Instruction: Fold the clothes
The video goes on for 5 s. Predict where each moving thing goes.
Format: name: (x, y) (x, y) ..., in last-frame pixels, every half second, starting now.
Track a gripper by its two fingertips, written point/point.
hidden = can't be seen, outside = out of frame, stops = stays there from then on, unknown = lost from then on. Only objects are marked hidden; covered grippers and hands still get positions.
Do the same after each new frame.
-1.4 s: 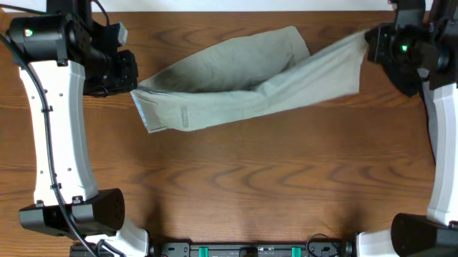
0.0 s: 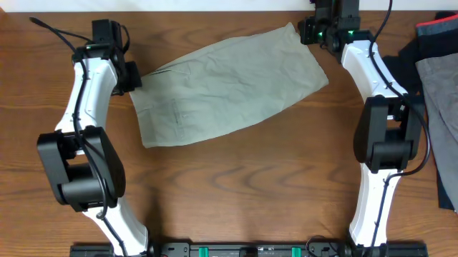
khaki shorts: (228, 89) (231, 92) (234, 95) (235, 98) (231, 102) (226, 106) (230, 110) (246, 112) (249, 113) (249, 113) (240, 118)
robot's left gripper: (122, 87)/(125, 86) (131, 107)/(144, 103) (140, 132)/(155, 128) (142, 130)/(143, 130) (117, 141)/(133, 135) (131, 86)/(131, 85) (146, 104)/(147, 104) (114, 105)/(130, 96) (126, 130)/(146, 117) (149, 131)/(165, 118) (169, 123)/(180, 117)
robot's right gripper: (298, 25)/(301, 24) (301, 70)/(319, 73) (312, 79)/(317, 80) (330, 114)/(332, 115) (322, 85)/(330, 86) (284, 62)/(284, 62) (292, 75)/(292, 75) (323, 85)/(323, 85) (316, 91)/(316, 91) (306, 118)/(306, 118) (306, 119)/(306, 119)

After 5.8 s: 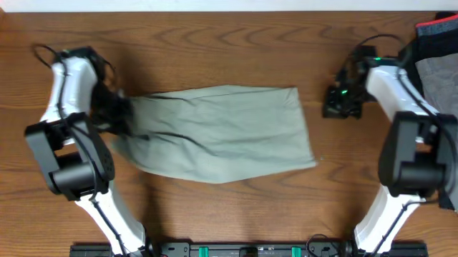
khaki shorts: (215, 133) (182, 131) (200, 137) (205, 140) (205, 141) (210, 131) (228, 141) (228, 143) (228, 143) (228, 143) (233, 143)
robot's left gripper: (126, 134)/(127, 134) (112, 89)/(113, 89) (185, 105)/(186, 105) (205, 118)/(206, 118) (162, 91)/(163, 91) (175, 89)/(176, 89) (227, 117)/(228, 118) (242, 132)/(256, 138) (200, 110)/(215, 113) (205, 145)/(211, 144) (203, 151)/(209, 151)
robot's right gripper: (325, 114)/(325, 114) (337, 100)/(337, 100) (337, 100)/(337, 100) (337, 100)/(337, 100) (337, 100)/(337, 100) (337, 99)/(337, 99) (337, 99)/(337, 99) (337, 99)/(337, 99) (290, 104)/(291, 104) (266, 124)/(266, 124) (287, 124)/(287, 124)

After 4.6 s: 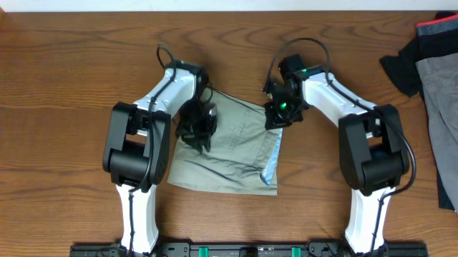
robot's left gripper: (203, 151)/(208, 151) (203, 150)/(209, 150) (203, 142)/(212, 141) (194, 142)/(203, 140) (178, 134)/(193, 130) (192, 142)/(192, 142) (201, 153)/(202, 153) (200, 107)/(203, 107) (176, 110)/(189, 106) (173, 152)/(187, 144) (190, 168)/(207, 147)
robot's right gripper: (269, 128)/(269, 128) (289, 121)/(290, 121) (257, 155)/(257, 155) (290, 190)/(290, 190) (289, 147)/(289, 147) (273, 107)/(273, 107) (280, 139)/(280, 139) (275, 147)/(275, 147) (268, 123)/(268, 123) (264, 136)/(264, 136) (263, 136)/(263, 136)

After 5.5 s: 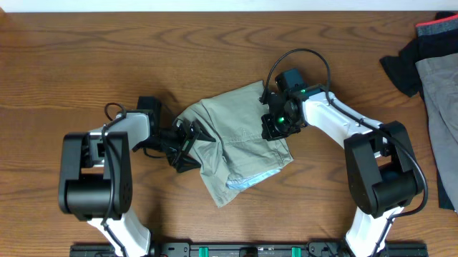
khaki shorts: (232, 141) (232, 141) (232, 141) (232, 141) (234, 138) (235, 134) (225, 126) (203, 115) (194, 119) (190, 123) (190, 123)
robot's left gripper: (200, 165)/(214, 141) (165, 159)/(187, 137) (182, 168)/(198, 145) (197, 166)/(215, 146) (208, 153)/(218, 141) (216, 144)/(217, 143) (213, 125)/(214, 125) (184, 102)/(185, 101) (172, 151)/(188, 139) (158, 164)/(165, 159) (181, 142)/(182, 142)
robot's right gripper: (263, 136)/(263, 136) (263, 137)/(263, 137) (263, 138)/(263, 138) (263, 138)/(263, 138) (263, 138)/(263, 138) (264, 139)/(264, 139) (274, 115)/(274, 115) (279, 111)/(279, 111) (279, 113)/(279, 113) (280, 111)/(280, 111) (278, 105)/(279, 105)

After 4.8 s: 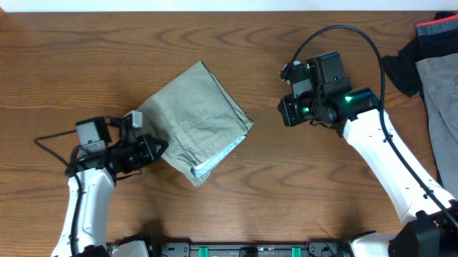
khaki shorts: (190, 123) (190, 123) (156, 79) (156, 69) (170, 84) (151, 82) (132, 80) (112, 78) (111, 81) stops
robot's left gripper: (167, 143)/(168, 143) (181, 145)/(182, 145) (142, 100)/(143, 100) (157, 96)/(158, 95) (143, 88)/(150, 86) (149, 90)/(150, 90) (112, 86)/(112, 86) (95, 89)/(96, 88) (82, 82)/(98, 74) (115, 103)/(152, 102) (121, 105)/(162, 108)
robot's right gripper: (279, 107)/(279, 107) (278, 104)/(278, 104) (278, 102)/(278, 102) (280, 104)/(281, 104) (281, 104)/(282, 104) (281, 104)/(281, 103) (279, 105)/(280, 105) (278, 106)/(278, 106) (278, 89)/(281, 89) (311, 70)/(333, 69) (305, 87)/(340, 86)

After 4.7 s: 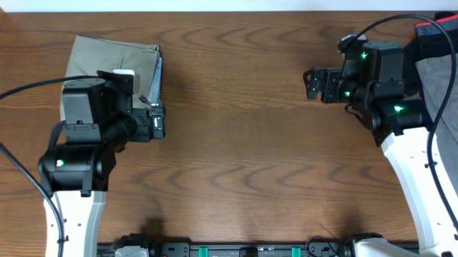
robot's left gripper: (123, 105)/(163, 108) (121, 105)/(161, 108) (121, 105)/(161, 108) (121, 106)/(161, 108) (121, 106)/(161, 108) (121, 106)/(161, 108) (121, 106)/(161, 108) (121, 106)/(161, 108) (111, 88)/(156, 92) (105, 112)/(152, 117) (100, 132)/(147, 133)
robot's right gripper: (305, 76)/(340, 75) (305, 88)/(340, 88) (313, 89)/(350, 87) (326, 137)/(364, 136) (328, 145)/(366, 143) (324, 145)/(360, 141) stops

